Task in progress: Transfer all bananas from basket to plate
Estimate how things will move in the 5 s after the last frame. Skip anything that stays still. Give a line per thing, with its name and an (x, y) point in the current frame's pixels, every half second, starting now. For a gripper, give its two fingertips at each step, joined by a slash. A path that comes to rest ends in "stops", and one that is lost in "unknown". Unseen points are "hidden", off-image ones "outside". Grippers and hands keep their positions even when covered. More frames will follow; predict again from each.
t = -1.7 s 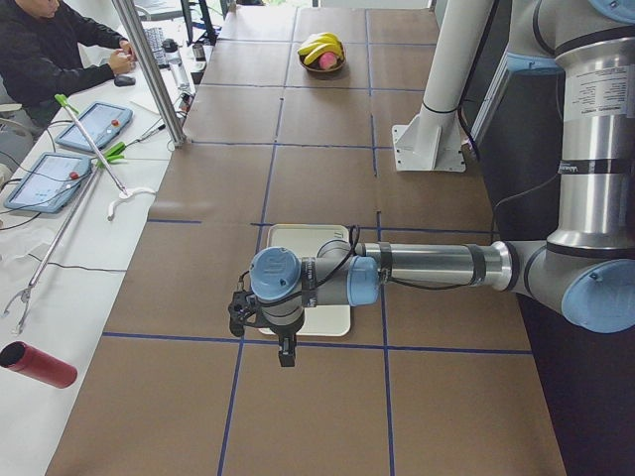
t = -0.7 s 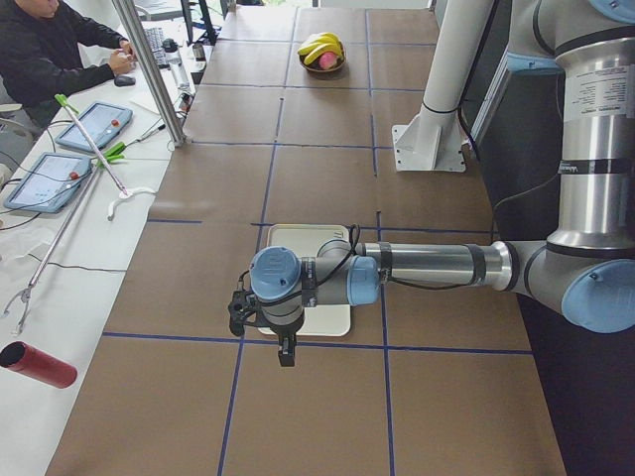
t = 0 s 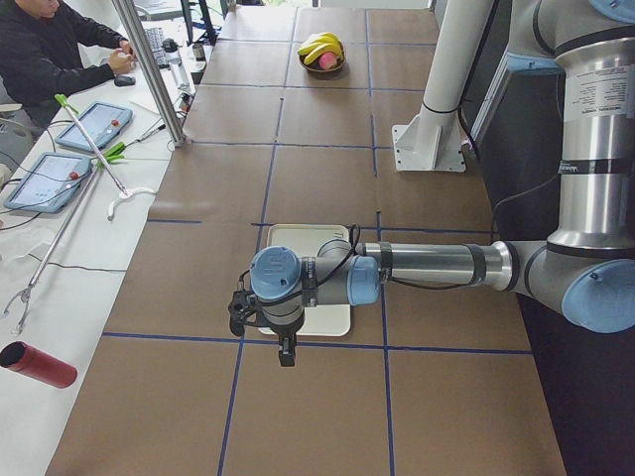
robot's left gripper: (291, 356)/(292, 319) (291, 356)/(293, 318) (291, 355)/(293, 317) (289, 349)/(291, 312) (288, 342)/(290, 305) (288, 340)/(290, 302) (289, 338)/(291, 301) stops
robot's right gripper: outside outside outside outside (305, 10)/(305, 3) (312, 24)/(313, 19) (320, 41)/(319, 35) (324, 47)/(322, 41) (328, 47)/(326, 41) stops

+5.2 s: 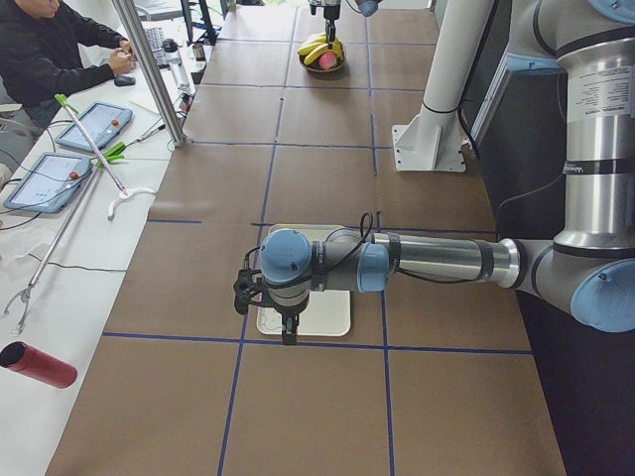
yellow banana: (322, 51) (322, 51) (319, 48) (315, 45) (310, 55) (309, 72) (322, 90) stops
robot's left gripper: (292, 335)/(294, 298) (291, 333)/(293, 296) (291, 333)/(293, 296) (285, 309)/(288, 273) (270, 245)/(271, 215) (275, 184)/(271, 155) (302, 124)/(294, 99) (315, 113)/(307, 89) (316, 107)/(306, 84) (320, 106)/(311, 84) (319, 100)/(314, 89)
robot's right gripper: (331, 51)/(329, 45) (331, 51)/(330, 48) (331, 48)/(330, 45) (325, 41)/(323, 39) (315, 49)/(315, 48) (316, 70)/(316, 70) (328, 89)/(327, 89) (334, 93)/(333, 94) stops

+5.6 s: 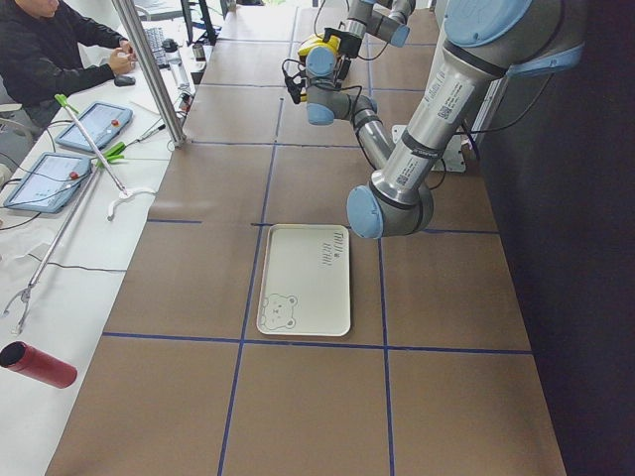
yellow banana: (322, 92) (307, 146) (292, 199) (289, 237) (296, 261) (304, 284) (302, 300) (300, 305) stops
robot's left gripper: (316, 99)/(313, 91) (303, 120)/(299, 113) (277, 180)/(274, 172) (286, 260)/(284, 251) (297, 288)/(295, 279) (297, 293)/(295, 284) (294, 302)/(292, 287) (290, 295)/(286, 270) (283, 246)/(279, 221) (294, 189)/(286, 166) (303, 172)/(295, 151)
robot's right gripper: (338, 91)/(336, 92) (342, 82)/(339, 85) (345, 73)/(342, 74) (344, 67)/(343, 63) (343, 66)/(341, 62) (342, 65)/(341, 62) (342, 65)/(341, 62) (341, 61)/(339, 57) (338, 43)/(335, 36) (334, 37)/(331, 28) (332, 39)/(331, 30)

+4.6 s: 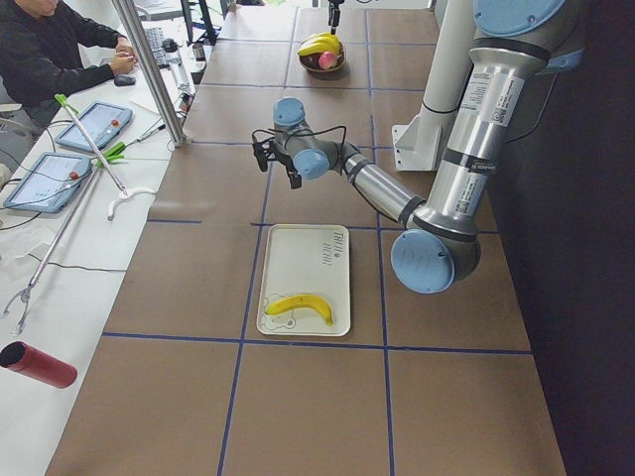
greenish-yellow banana: (319, 49) (319, 49) (319, 49) (319, 49) (319, 49) (319, 49) (319, 49) (318, 49) (317, 49) (316, 46) (317, 26)
robot's left gripper: (297, 182)/(289, 160) (304, 171)/(296, 150) (305, 167)/(296, 146) stops
robot's right gripper: (333, 36)/(331, 27) (332, 39)/(330, 30) (331, 39)/(329, 31) (330, 40)/(329, 34) (328, 42)/(327, 36) (328, 42)/(327, 37) (328, 43)/(327, 37) (328, 44)/(327, 39) (325, 45)/(324, 40) (326, 42)/(325, 38) (325, 21)/(324, 18)

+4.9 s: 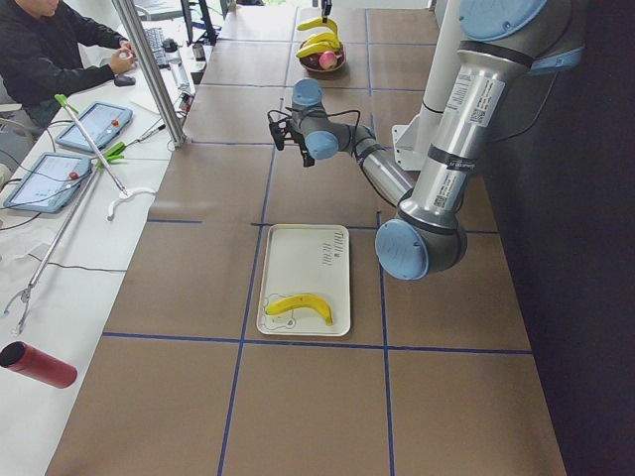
greenish-yellow banana: (319, 25) (311, 30) (312, 42) (330, 72) (339, 84) (344, 87) (347, 87) (332, 119) (313, 156) (297, 193) (302, 226)
robot's left gripper: (307, 165)/(298, 144) (307, 161)/(299, 139) (307, 140)/(299, 116) (309, 120)/(300, 95) (321, 102)/(312, 77) (334, 99)/(325, 75) (337, 90)/(333, 78) (332, 88)/(329, 79) (305, 121)/(301, 112) (288, 195)/(286, 187) (300, 259)/(297, 251)
robot's right gripper: (325, 27)/(324, 24) (320, 16)/(319, 14) (315, 38)/(315, 38) (332, 65)/(331, 64) (350, 86)/(348, 85) (353, 83)/(350, 82) (353, 82)/(351, 82) (357, 73)/(350, 74) (362, 60)/(355, 62) (351, 56)/(347, 54) (343, 59)/(341, 52)

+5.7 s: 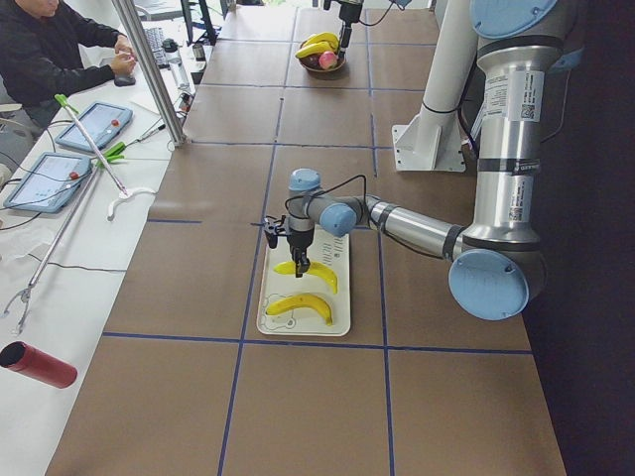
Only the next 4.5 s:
robot's left gripper: (299, 280)/(297, 272) (298, 266)/(294, 248) (302, 209)/(297, 188) (317, 174)/(311, 153) (323, 161)/(317, 140) stops
robot's right gripper: (342, 59)/(341, 52) (338, 55)/(337, 47) (330, 34)/(328, 25) (328, 13)/(325, 5) (332, 11)/(329, 6) (329, 19)/(326, 15) (329, 25)/(327, 21) (330, 30)/(328, 26) (329, 37)/(327, 33) (329, 39)/(327, 37)

